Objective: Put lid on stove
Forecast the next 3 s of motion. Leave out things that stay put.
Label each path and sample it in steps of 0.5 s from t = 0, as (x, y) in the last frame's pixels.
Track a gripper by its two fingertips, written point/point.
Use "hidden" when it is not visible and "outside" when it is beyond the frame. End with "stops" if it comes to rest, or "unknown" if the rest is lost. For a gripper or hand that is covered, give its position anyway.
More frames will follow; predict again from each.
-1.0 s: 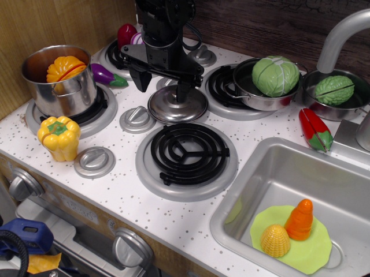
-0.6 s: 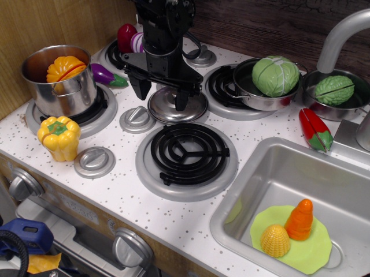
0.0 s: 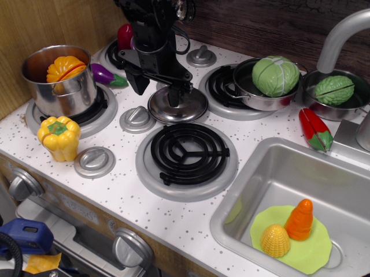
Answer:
round silver pot lid: (177, 104) (177, 104) (177, 104) (176, 103) (169, 88) (166, 94) (164, 100)
black robot gripper: (140, 95)/(174, 106) (146, 94)/(176, 104) (153, 92)/(182, 102) (164, 94)/(181, 100) (165, 80)/(177, 83) (162, 83)/(175, 87) (159, 87)/(174, 91)

